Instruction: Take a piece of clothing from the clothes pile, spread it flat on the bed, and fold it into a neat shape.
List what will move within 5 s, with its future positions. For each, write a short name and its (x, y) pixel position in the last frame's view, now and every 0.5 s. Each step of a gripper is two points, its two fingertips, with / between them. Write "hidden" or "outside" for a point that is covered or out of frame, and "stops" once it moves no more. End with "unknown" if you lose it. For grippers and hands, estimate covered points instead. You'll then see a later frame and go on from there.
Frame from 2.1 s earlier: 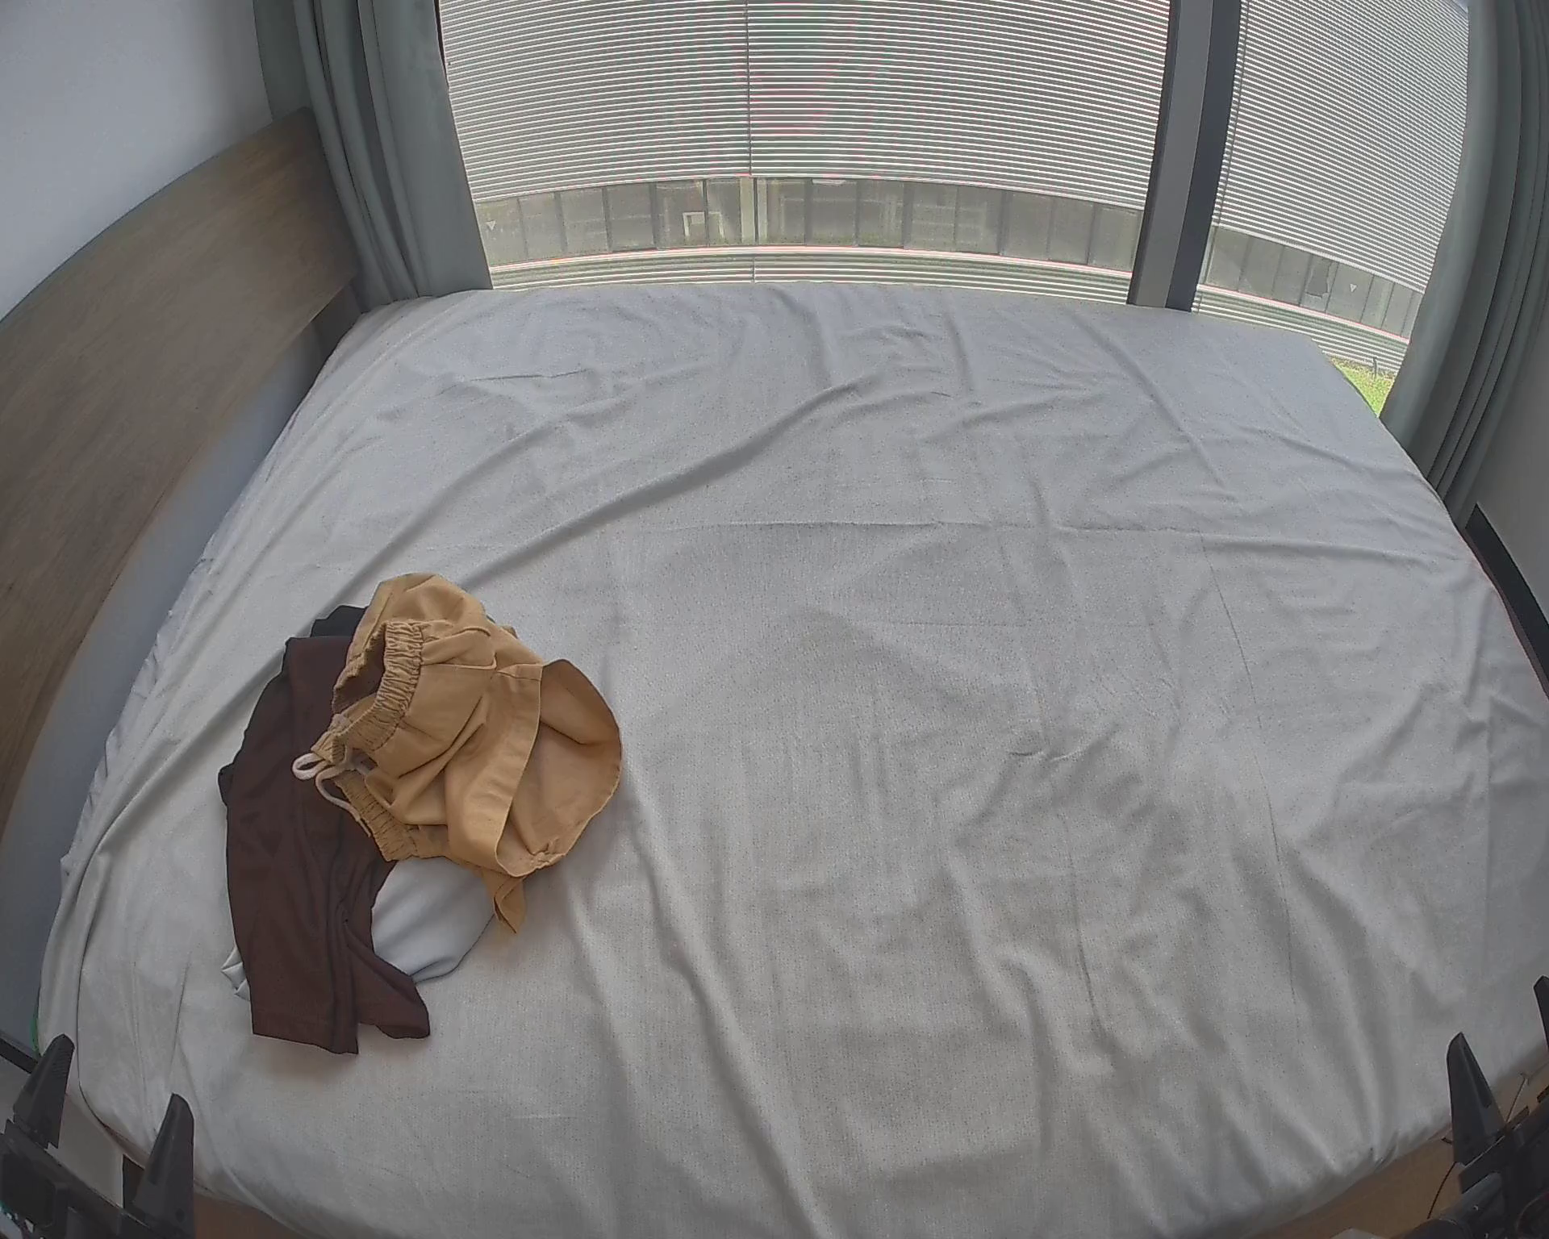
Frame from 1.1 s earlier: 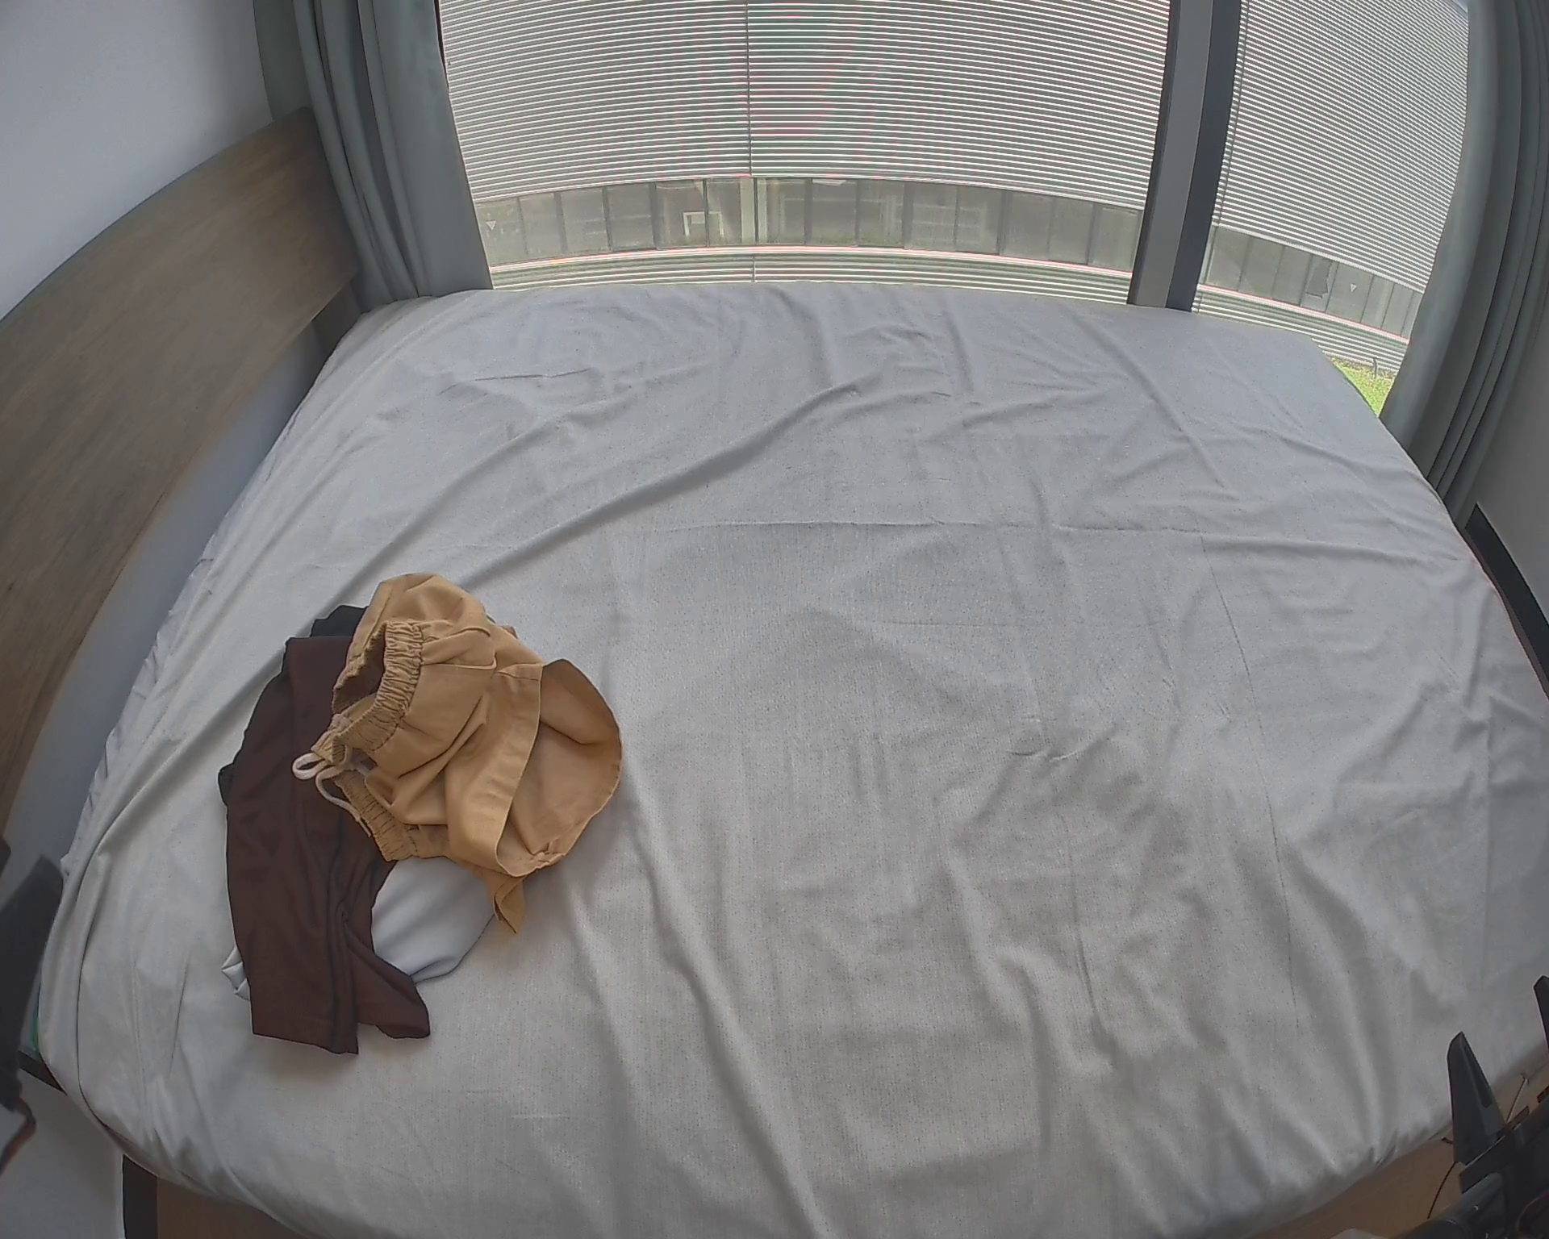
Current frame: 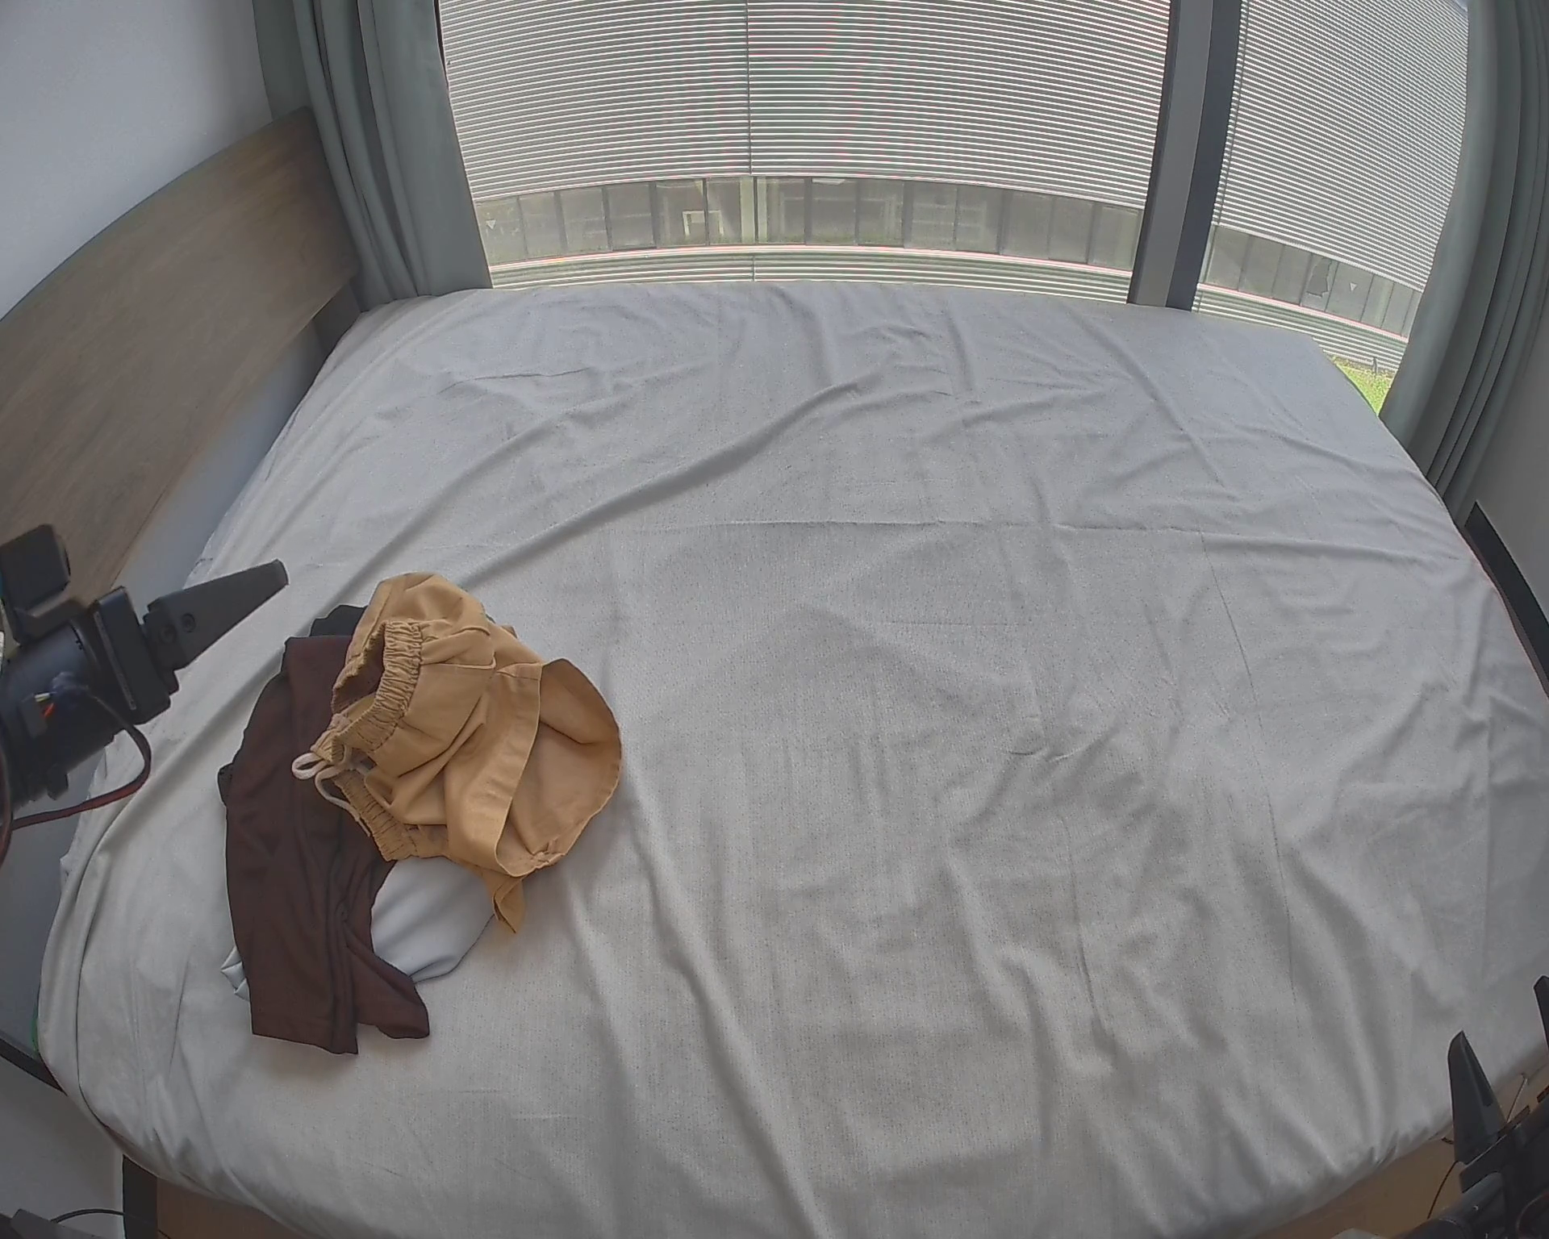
tan drawstring shorts: (467, 733) (467, 733) (467, 733) (467, 733) (467, 733) (467, 733) (474, 731) (492, 726) (511, 719) (543, 705) (616, 665)
robot's left gripper: (204, 605)/(273, 569) (267, 611)/(342, 572) (319, 624)/(389, 579) (359, 638)/(429, 595) (388, 641)/(459, 600) (412, 648)/(483, 610) (445, 650)/(458, 643) (478, 627)/(482, 625) (517, 582)/(522, 581) (556, 555)/(561, 553) (655, 447)/(660, 443)

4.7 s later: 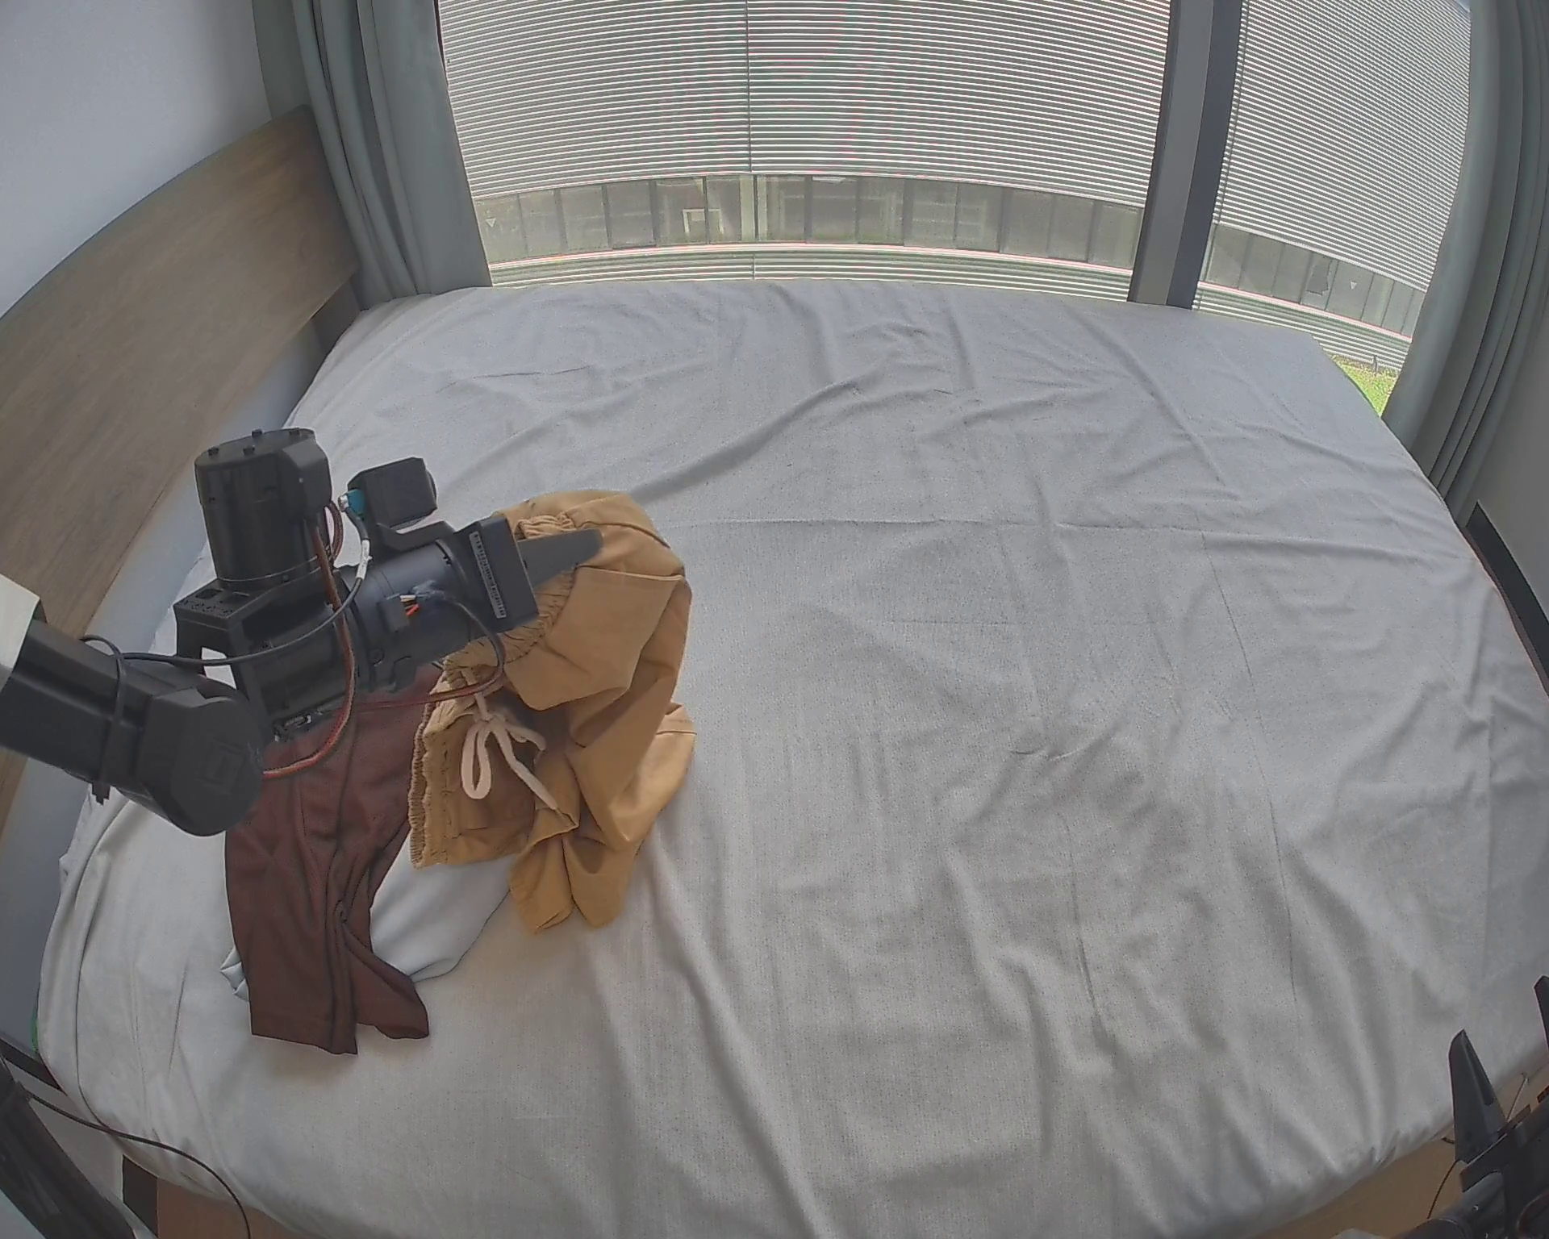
tan drawstring shorts: (559, 697) (654, 643) (749, 589) (801, 560) (790, 568) (779, 576) (773, 582) stops
robot's left gripper: (589, 539)/(594, 537) (698, 387)/(704, 383) (751, 229)/(756, 223) (818, 99)/(822, 90) (856, 11)/(860, 0) (753, 185)/(757, 177) (753, 217)/(757, 209) stops
robot's right gripper: (1467, 1027)/(1544, 976) (1467, 1027)/(1544, 976) (1467, 1027)/(1544, 976) (1467, 1027)/(1544, 976) (1467, 1027)/(1544, 976) (1466, 1027)/(1544, 976) (1466, 1027)/(1544, 976) (1464, 1030)/(1543, 976) outside (1532, 622)/outside (1236, 537)/(1299, 590)

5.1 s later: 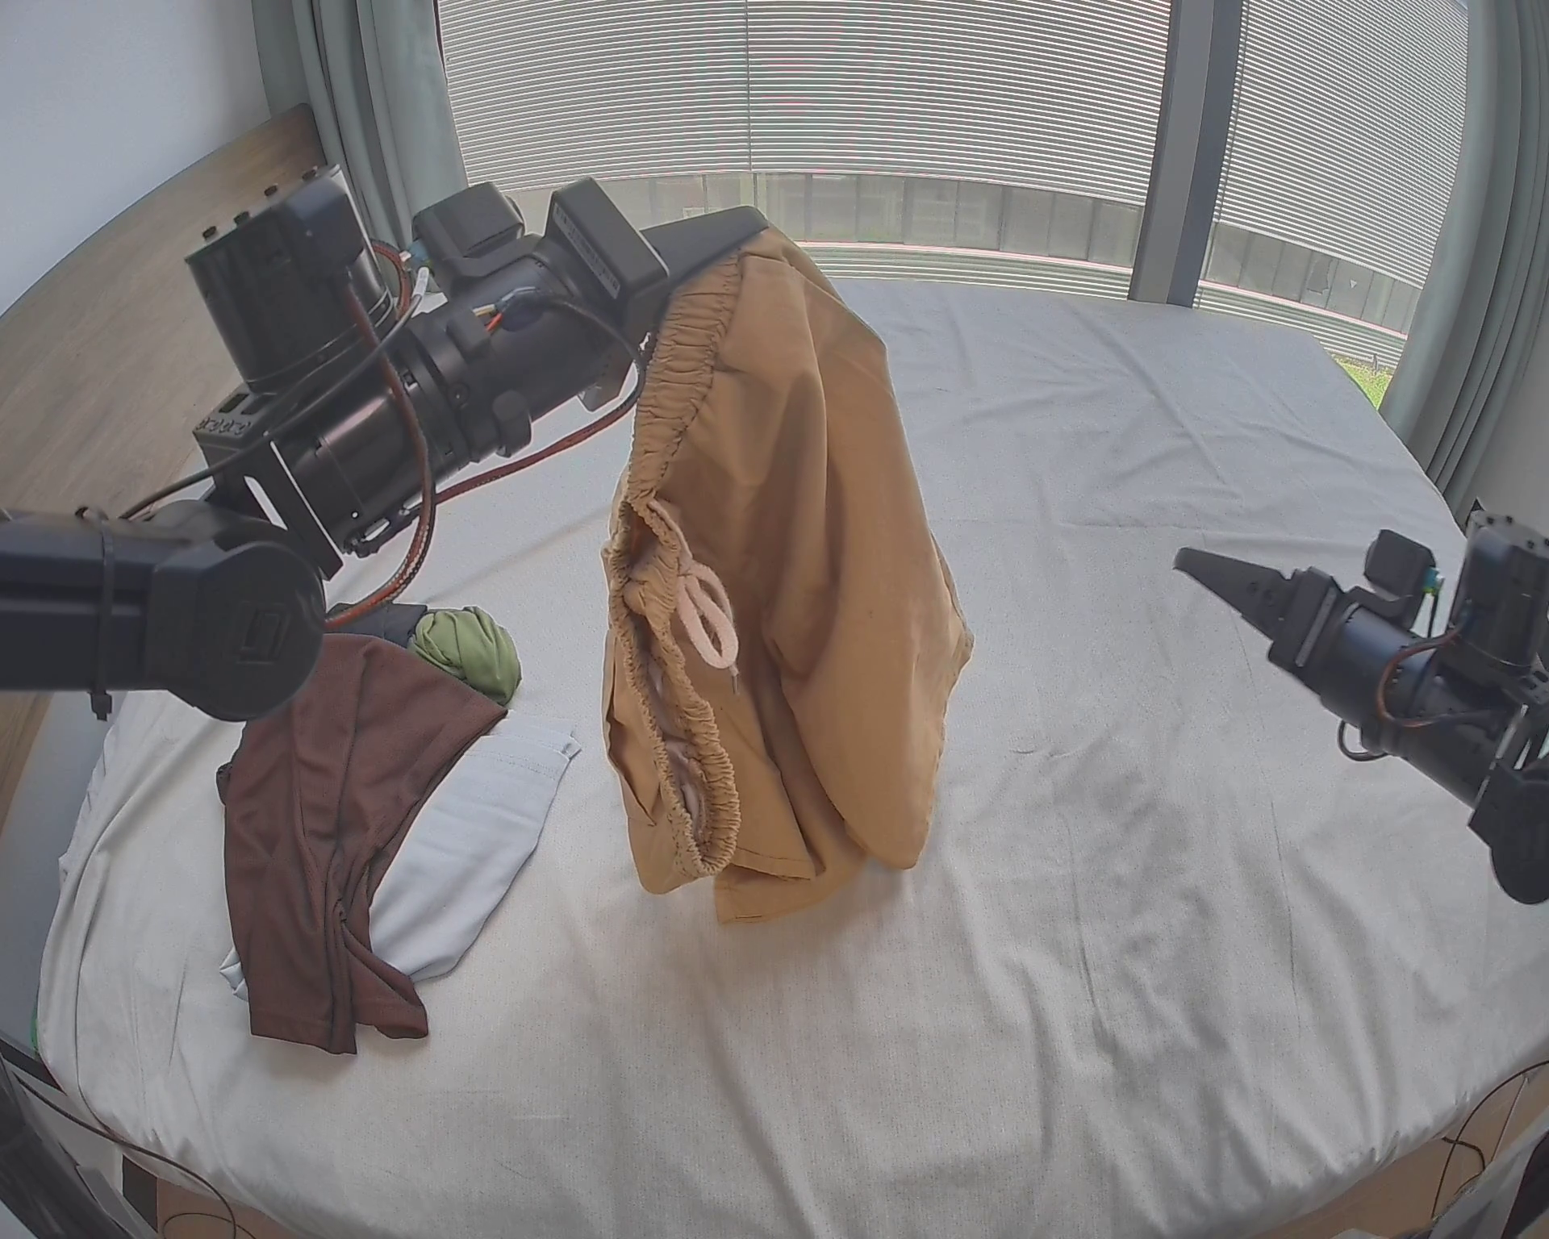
tan drawstring shorts: (777, 591) (762, 624) (746, 641) (747, 643) (748, 645) (749, 646) (755, 659) (752, 703) (748, 719) stops
robot's left gripper: (750, 223)/(754, 216) (754, 302)/(758, 296) (745, 344)/(750, 339) (750, 349)/(754, 344) (758, 352)/(762, 347) (757, 356)/(762, 351) (756, 364)/(760, 359) (697, 453)/(701, 449) (679, 465)/(682, 461) stops
robot's right gripper: (1189, 548)/(1253, 601) (1043, 609)/(1101, 660) (979, 667)/(1034, 711) (909, 743)/(968, 782) (872, 777)/(932, 813) (877, 800)/(885, 805) (957, 770)/(959, 772) (1016, 829)/(1018, 830) (997, 904)/(1001, 904) (971, 778)/(1020, 807) (966, 758)/(1003, 784)

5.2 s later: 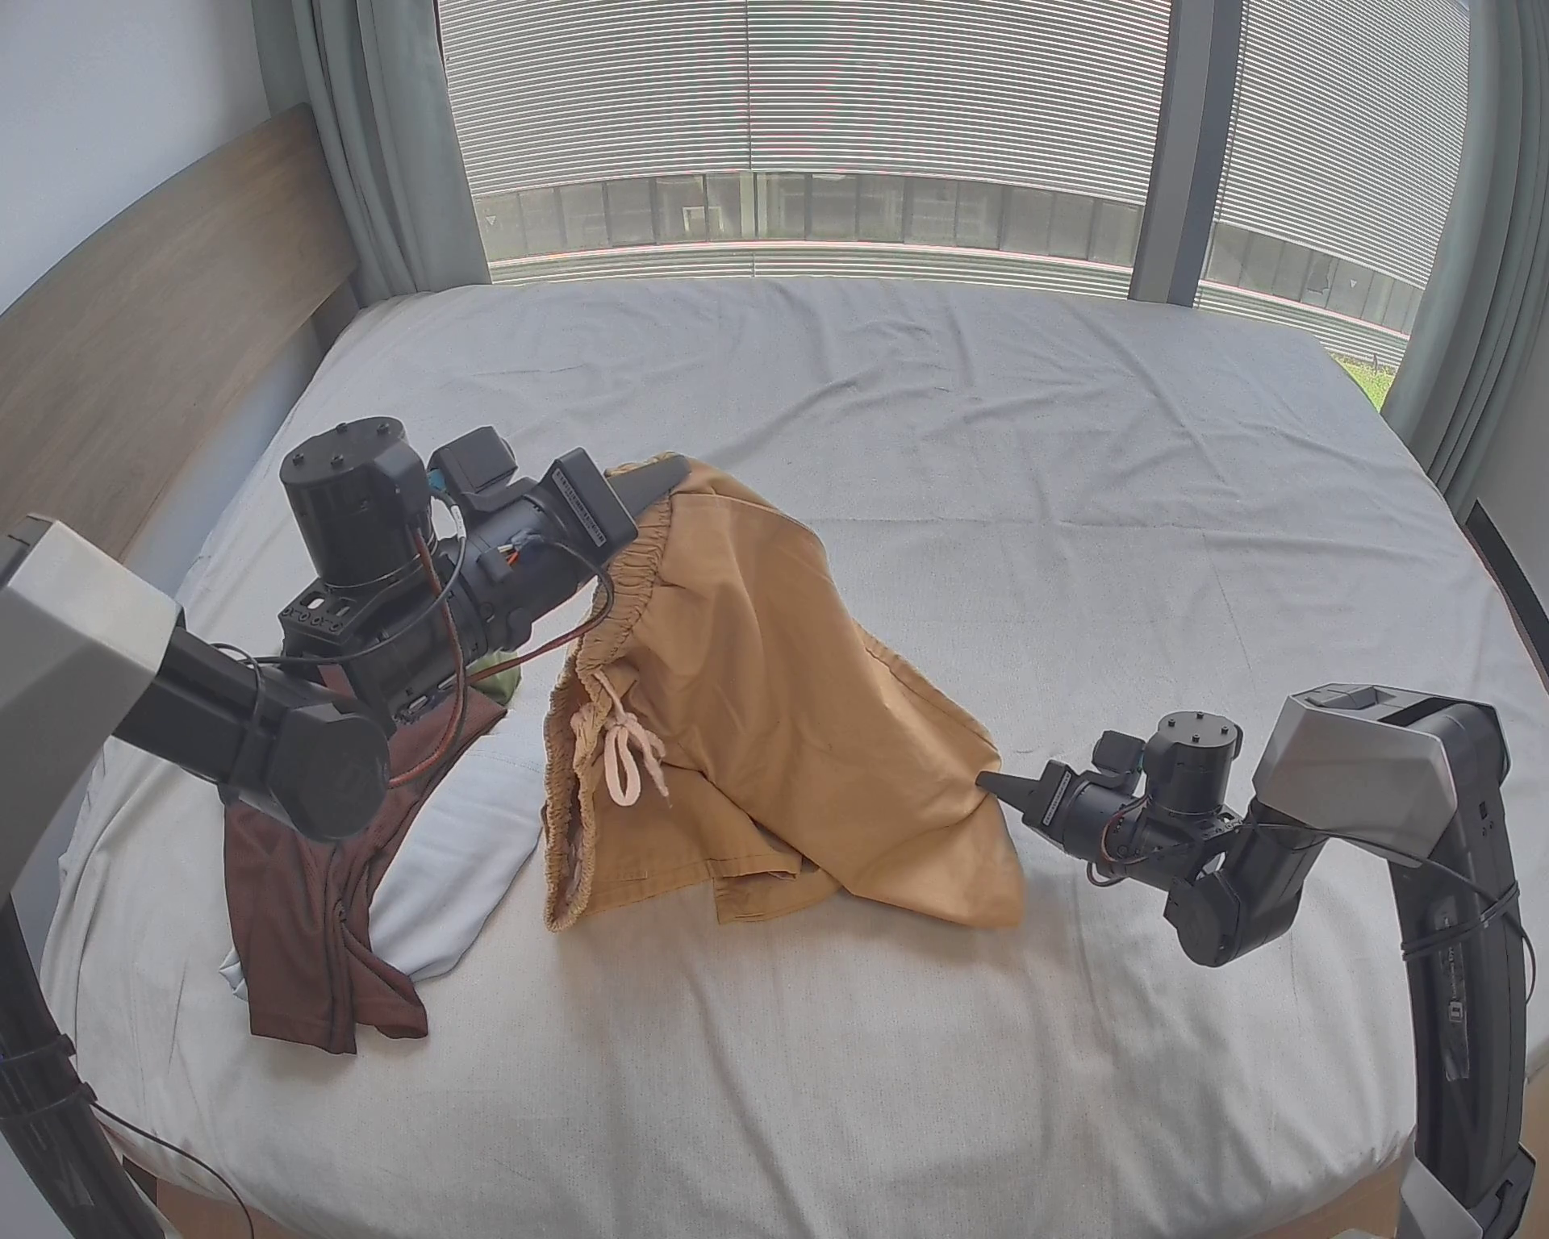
tan drawstring shorts: (748, 721) (752, 727) (746, 739) (737, 752) (736, 754) (736, 753) (736, 753) (738, 753) (738, 754) (738, 755) (737, 742)
robot's left gripper: (676, 467)/(679, 463) (662, 497)/(667, 494) (603, 537)/(606, 534) (592, 548)/(596, 545) (591, 543)/(595, 540) (587, 538)/(591, 534) stops
robot's right gripper: (983, 772)/(987, 775) (1031, 737)/(1033, 739) (1015, 803)/(1018, 804) (981, 832)/(1036, 840) (968, 815)/(1022, 835) (940, 760)/(986, 797) (958, 743)/(991, 788) (971, 728)/(1001, 775) (985, 701)/(1009, 753) (954, 709)/(980, 757) (935, 704)/(962, 749)

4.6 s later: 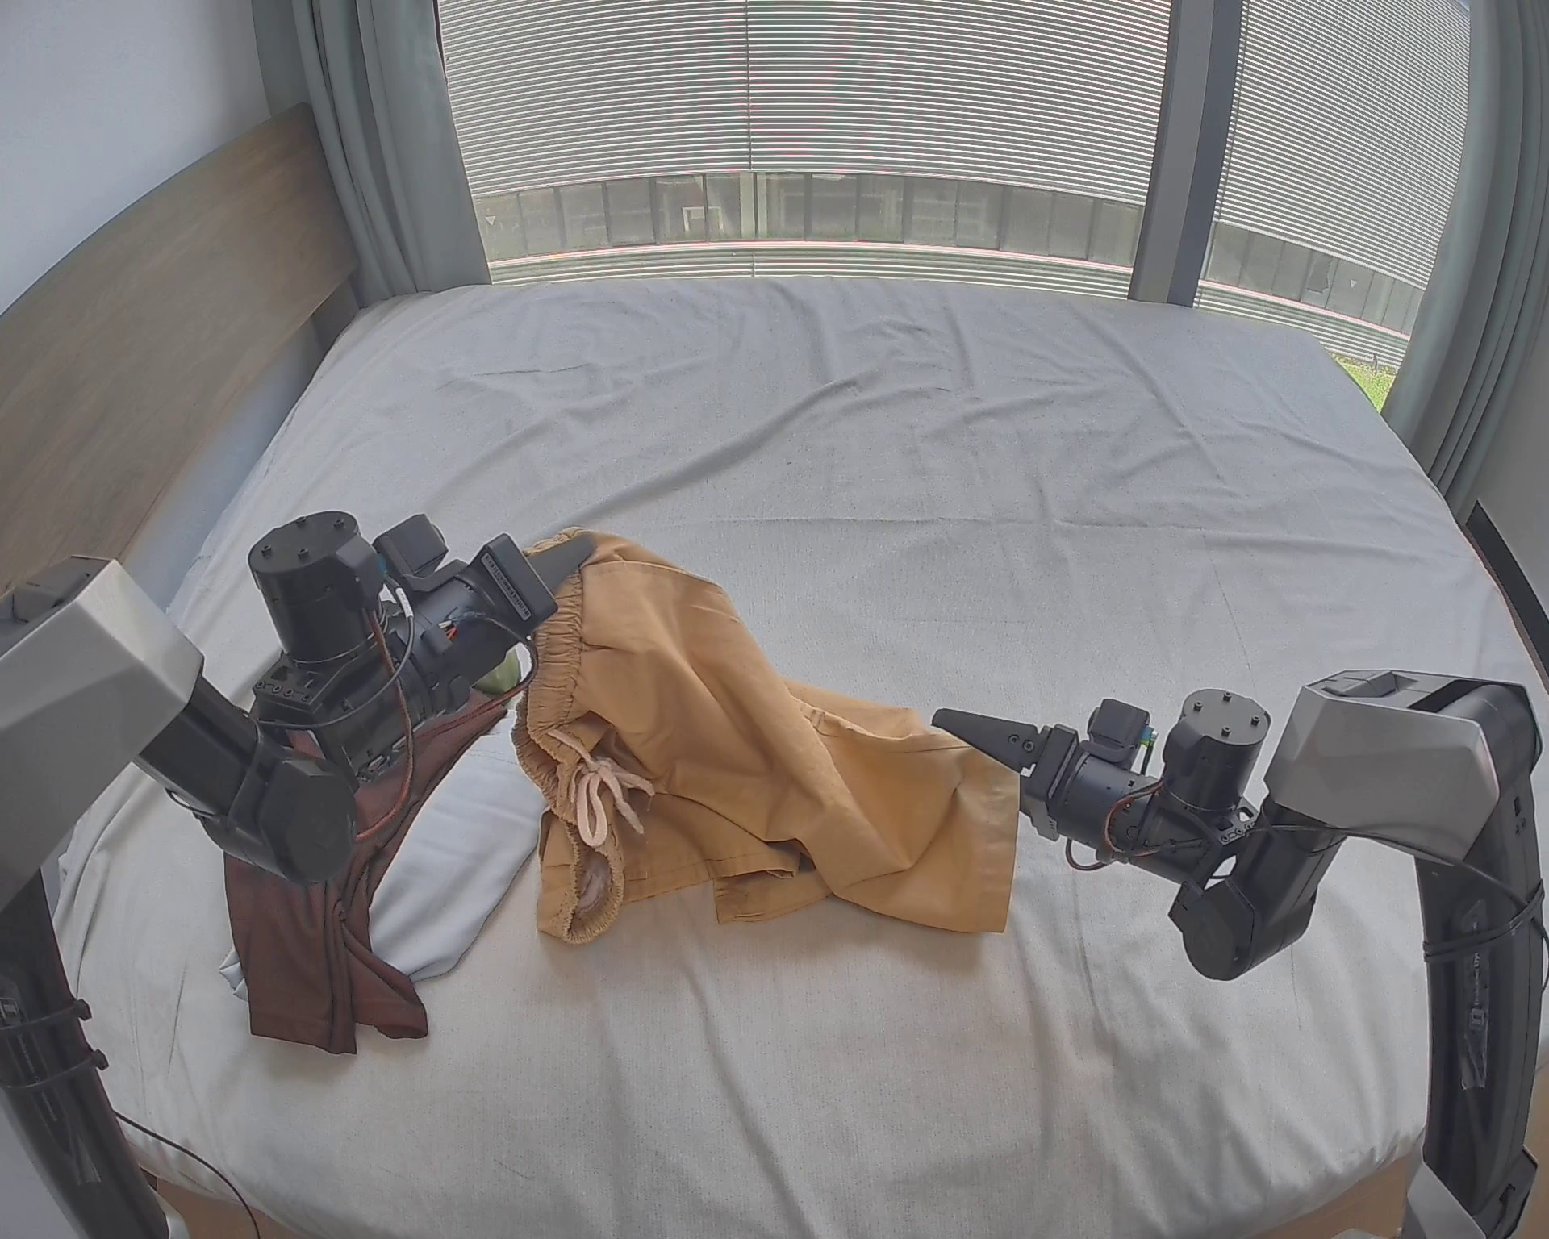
tan drawstring shorts: (738, 755) (737, 739) (736, 723) (744, 686) (758, 636) (767, 644) (775, 641) (782, 622) (785, 617) (782, 617) (772, 619)
robot's left gripper: (584, 545)/(588, 541) (572, 544)/(576, 541) (570, 529)/(574, 526) (552, 390)/(555, 386) (524, 384)/(526, 380) (508, 410)/(510, 407) (477, 468)/(480, 465) (460, 465)/(462, 463) stops
robot's right gripper: (942, 711)/(968, 758) (941, 710)/(961, 743) (968, 705)/(969, 707) (1058, 591)/(1059, 593) (1118, 547)/(1119, 549) (1126, 535)/(1127, 537) (1148, 490)/(1149, 493) (1173, 439)/(1174, 441) (1191, 419)/(1191, 421) (1189, 430)/(1190, 432) (1166, 433)/(1167, 435)

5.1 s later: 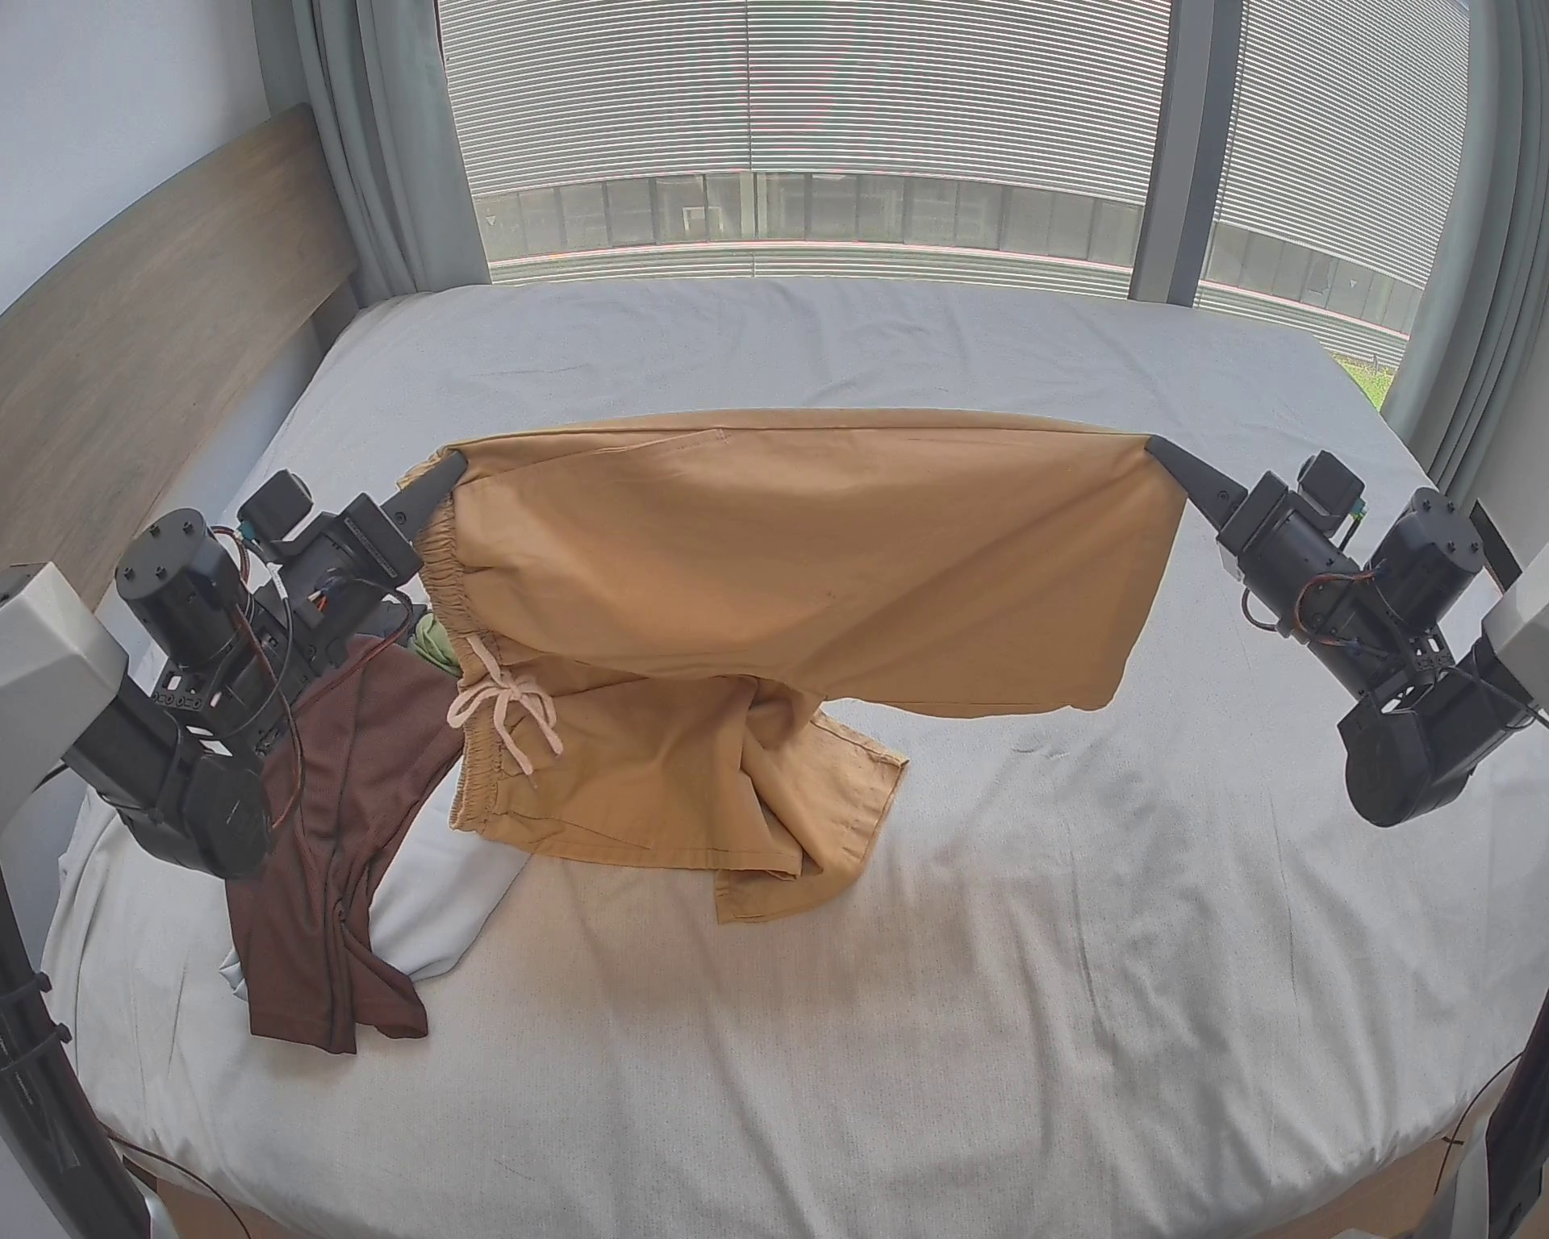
tan drawstring shorts: (770, 619) (761, 629) (752, 640) (746, 650) (737, 657) (723, 666) (718, 682) (714, 697) stops
robot's left gripper: (449, 462)/(452, 460) (470, 445)/(473, 443) (490, 466)/(494, 464) (509, 462)/(512, 460) (523, 462)/(527, 460) (510, 484)/(570, 441) (499, 478)/(561, 428) (485, 536)/(550, 491) (462, 653)/(519, 623) (447, 717)/(512, 717) (447, 723)/(511, 723)
robot's right gripper: (1160, 437)/(1161, 439) (1128, 455)/(1129, 457) (1103, 475)/(1104, 476) (1078, 486)/(1080, 488) (1064, 494)/(1065, 495) (1055, 471)/(1085, 500) (1035, 546)/(1076, 571) (963, 655)/(1013, 677) (894, 726)/(950, 755) (856, 766)/(912, 807) (832, 785)/(885, 832)

